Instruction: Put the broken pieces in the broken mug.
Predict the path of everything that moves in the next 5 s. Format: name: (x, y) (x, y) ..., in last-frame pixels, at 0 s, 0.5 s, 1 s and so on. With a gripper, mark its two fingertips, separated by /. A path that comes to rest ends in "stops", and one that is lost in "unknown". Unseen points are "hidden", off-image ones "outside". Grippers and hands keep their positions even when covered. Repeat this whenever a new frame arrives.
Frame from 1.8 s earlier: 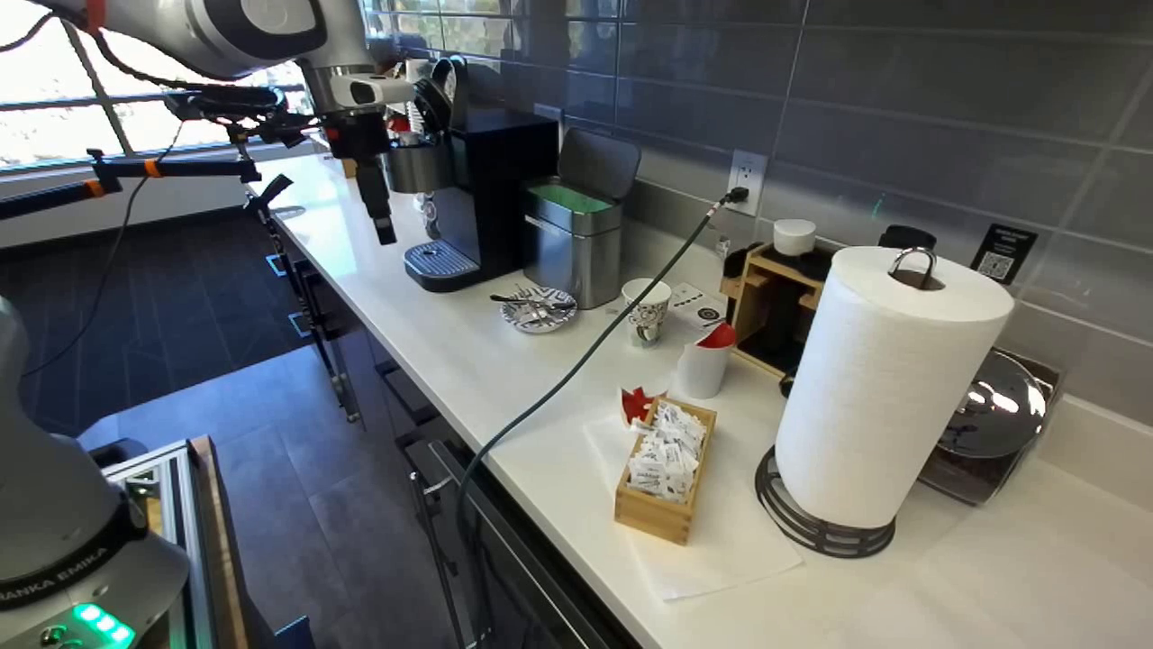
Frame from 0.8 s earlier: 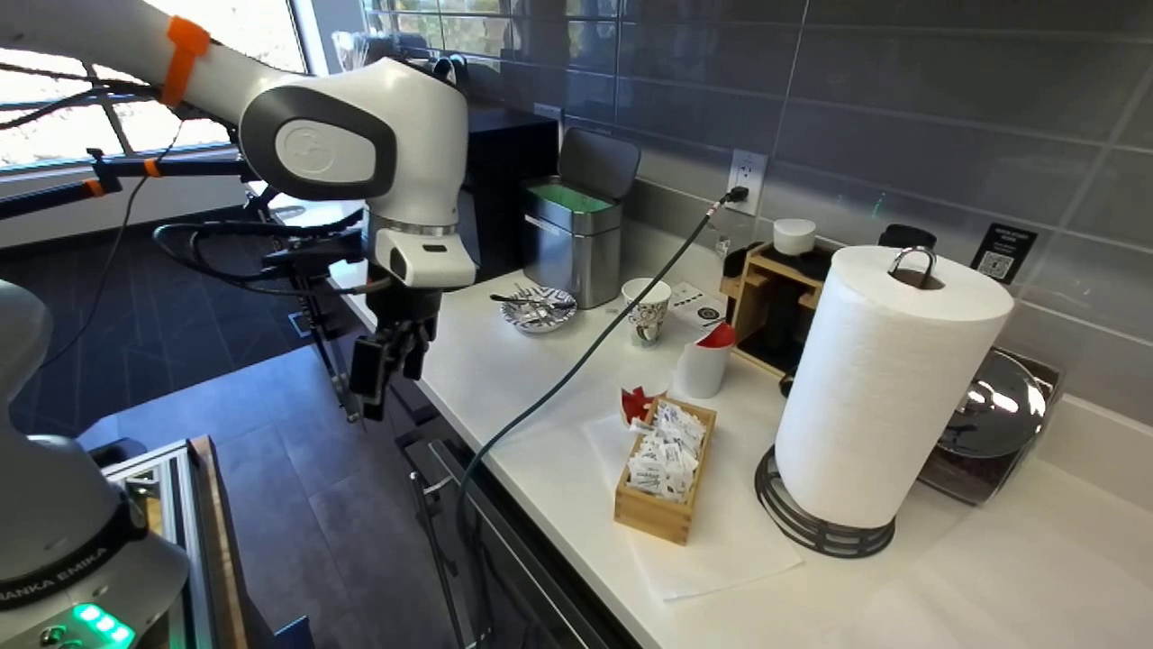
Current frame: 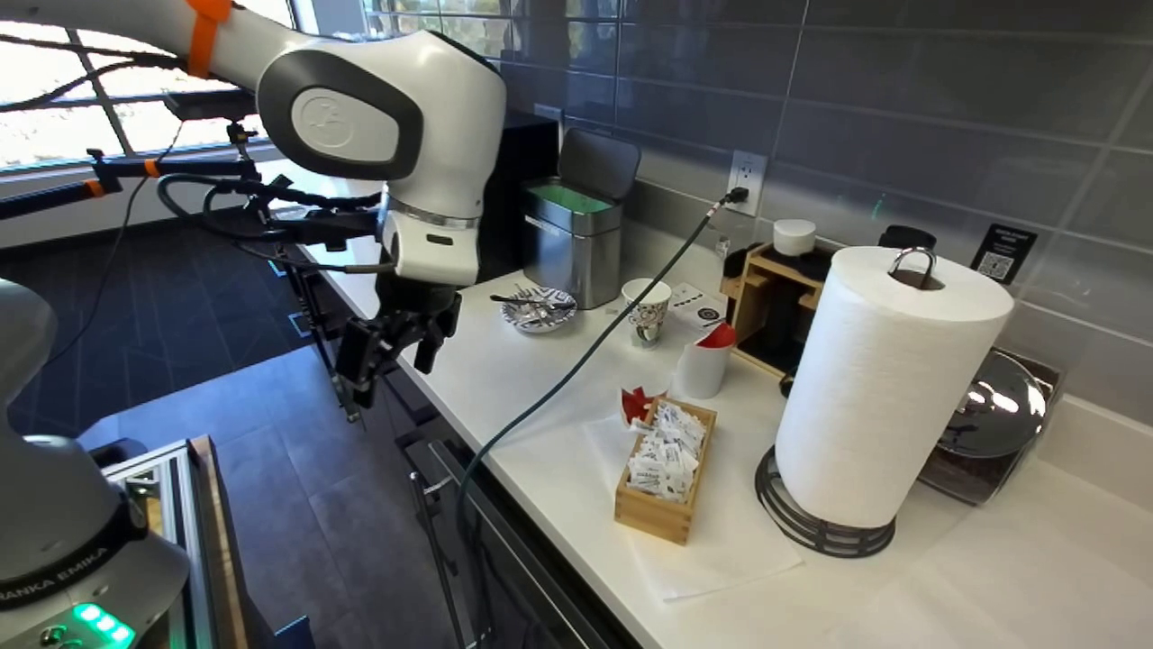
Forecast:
gripper: (366, 405)/(420, 374) (426, 368)/(489, 350) (478, 313)/(543, 312) (504, 306)/(569, 306) (534, 301)/(596, 297) (545, 355)/(603, 342) (547, 372)/(605, 358) (563, 420)/(622, 405) (589, 421)/(646, 400) (594, 401)/(649, 375) (595, 401)/(649, 375)

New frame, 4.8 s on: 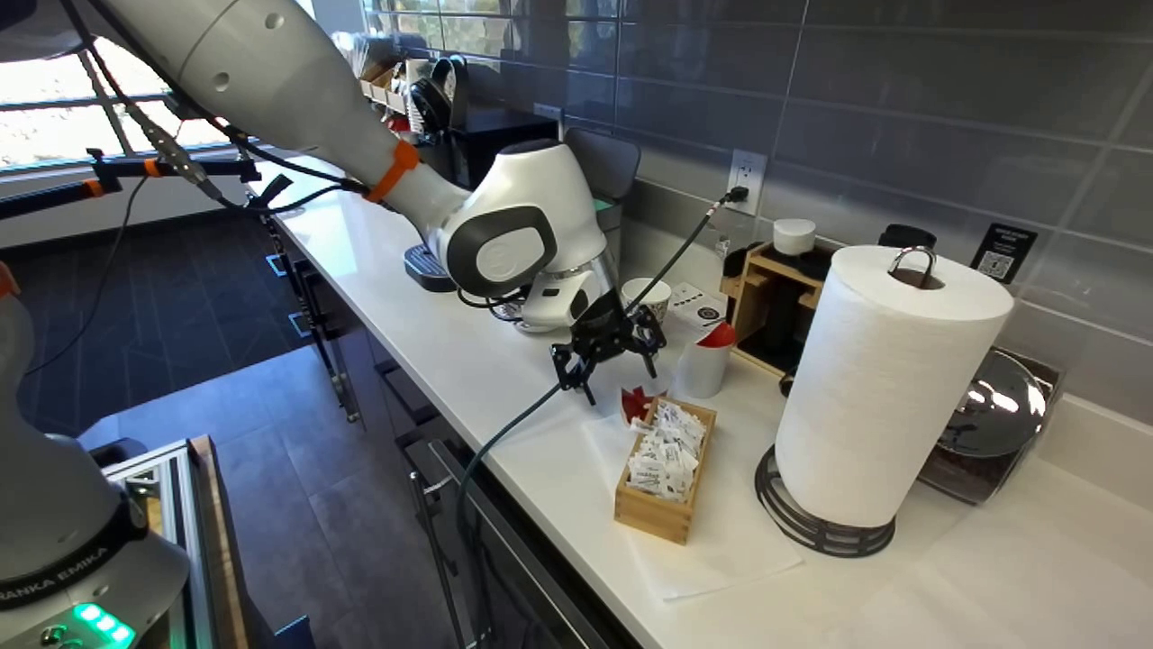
large red and white mug shard: (636, 406) (636, 406) (636, 406) (636, 406) (636, 406) (642, 395) (648, 384) (651, 369) (646, 338) (646, 319) (652, 317)
small red mug shard: (638, 398) (638, 398) (638, 398) (638, 398) (638, 398) (642, 389) (647, 379) (650, 366) (646, 337) (646, 317) (652, 315)
gripper: (595, 401)/(649, 375) (592, 401)/(647, 375) (572, 402)/(623, 378) (580, 399)/(627, 378) (609, 399)/(650, 382) (631, 404)/(643, 399) (637, 380)/(642, 378) (631, 369)/(637, 366) (622, 340)/(627, 337) (628, 318)/(633, 315) (632, 317)/(637, 314)

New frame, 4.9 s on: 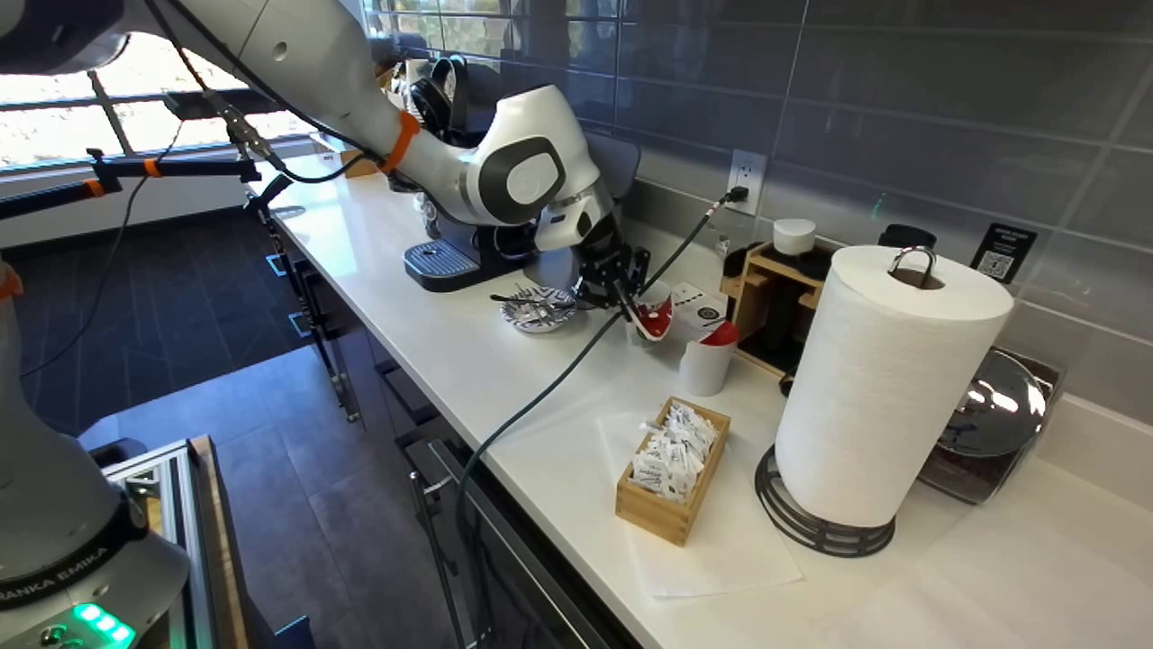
large red and white mug shard: (649, 317) (662, 316) (676, 315) (677, 316) (694, 317) (697, 318) (701, 319) (705, 319) (711, 319) stops
small red mug shard: (649, 315) (661, 314) (674, 312) (669, 360) stops
gripper: (629, 319)/(634, 316) (650, 315)/(655, 312) (655, 317)/(660, 314) (655, 317)/(660, 314) (676, 318)/(680, 315) (686, 315)/(690, 312) (687, 307)/(690, 303) (695, 322)/(697, 318) (707, 328)/(710, 324) stops

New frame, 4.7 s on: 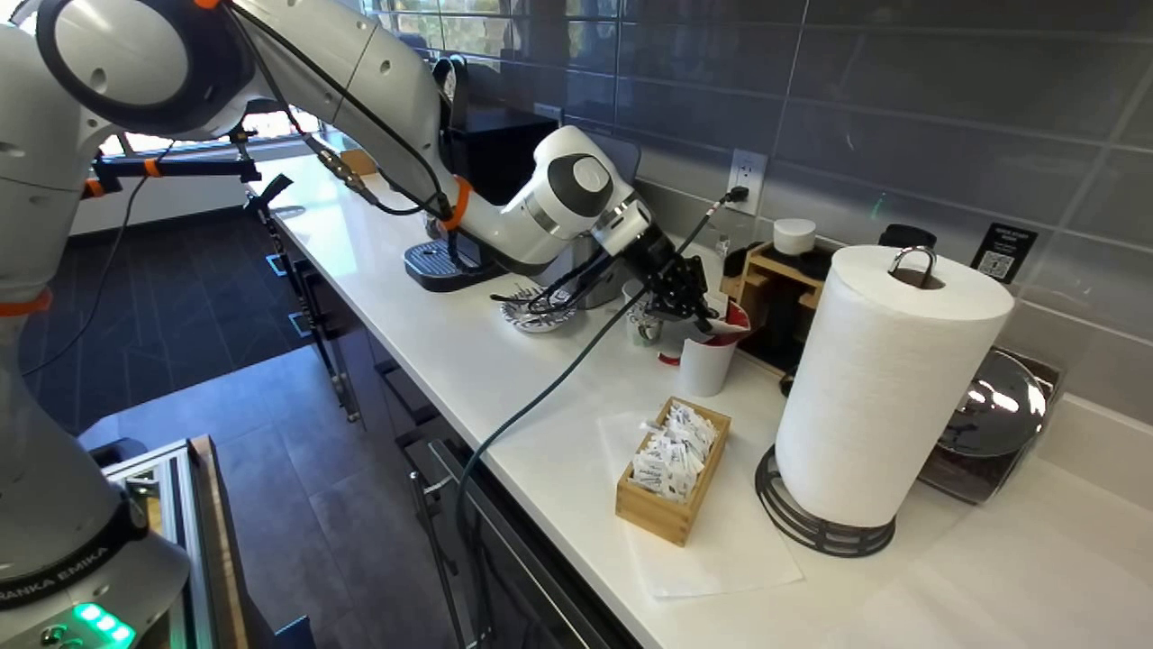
large red and white mug shard: (719, 319) (719, 318) (716, 319) (709, 323) (703, 326) stops
gripper: (708, 328)/(711, 324) (705, 323)/(708, 319) (708, 330)/(710, 326) (700, 328)/(703, 324) (696, 321)/(699, 317) (685, 324)/(688, 321) (676, 332)/(679, 329) (677, 334)/(679, 331) (684, 324)/(687, 321) (691, 327)/(695, 322) (686, 333)/(704, 309)

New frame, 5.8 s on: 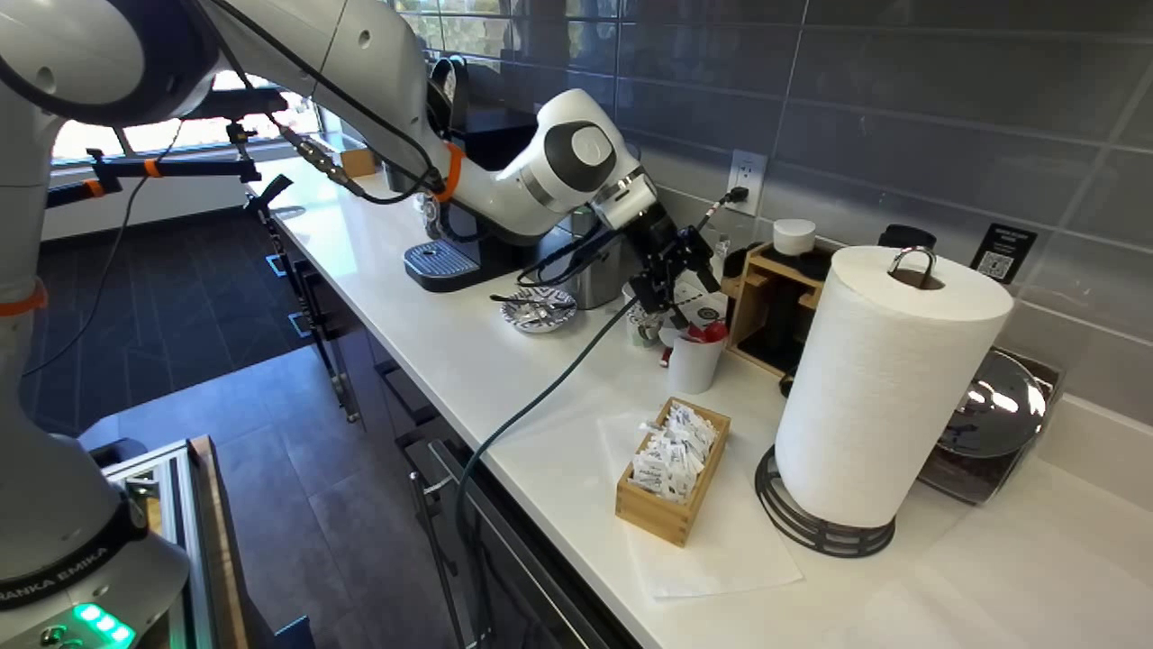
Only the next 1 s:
gripper: (687, 325)/(714, 291) (665, 326)/(690, 287) (633, 302)/(662, 258)

